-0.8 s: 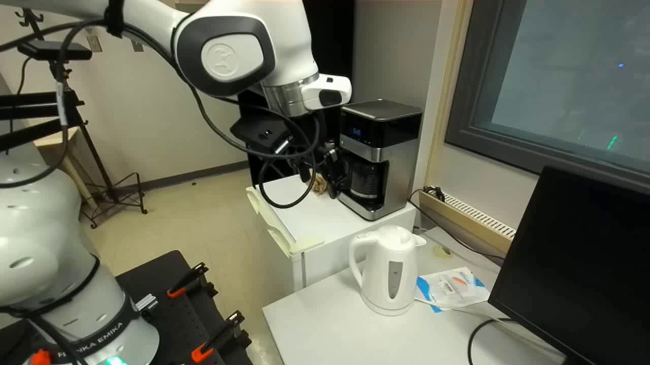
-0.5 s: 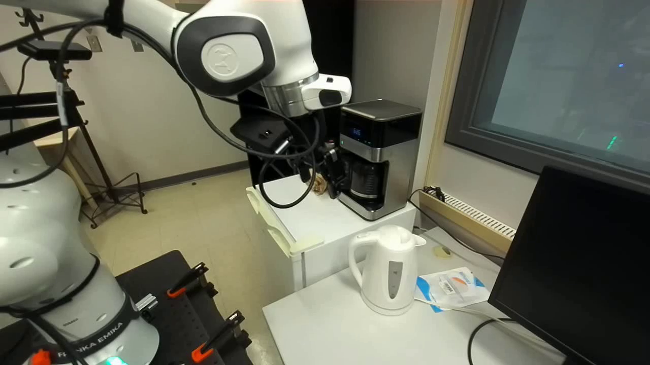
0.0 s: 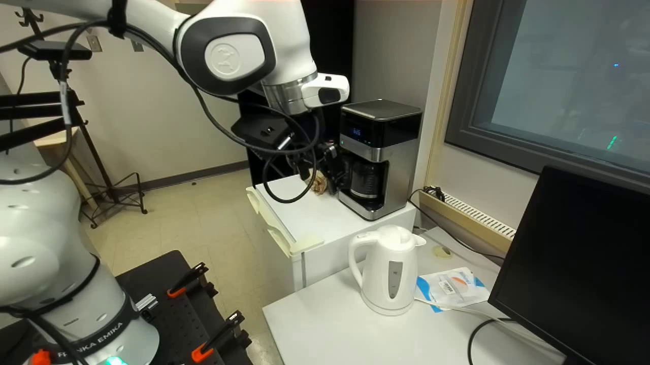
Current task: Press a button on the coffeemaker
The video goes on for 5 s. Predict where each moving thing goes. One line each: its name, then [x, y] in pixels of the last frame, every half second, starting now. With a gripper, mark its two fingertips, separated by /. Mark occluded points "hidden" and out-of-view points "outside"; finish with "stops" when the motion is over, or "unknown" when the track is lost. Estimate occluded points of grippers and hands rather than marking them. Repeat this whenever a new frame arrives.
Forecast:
gripper: [337, 192]/[309, 180] [337, 169]/[308, 166] [336, 158]/[317, 162] [335, 152]/[333, 153] [346, 148]/[346, 148] [355, 150]/[355, 150] [360, 149]/[360, 149] stops

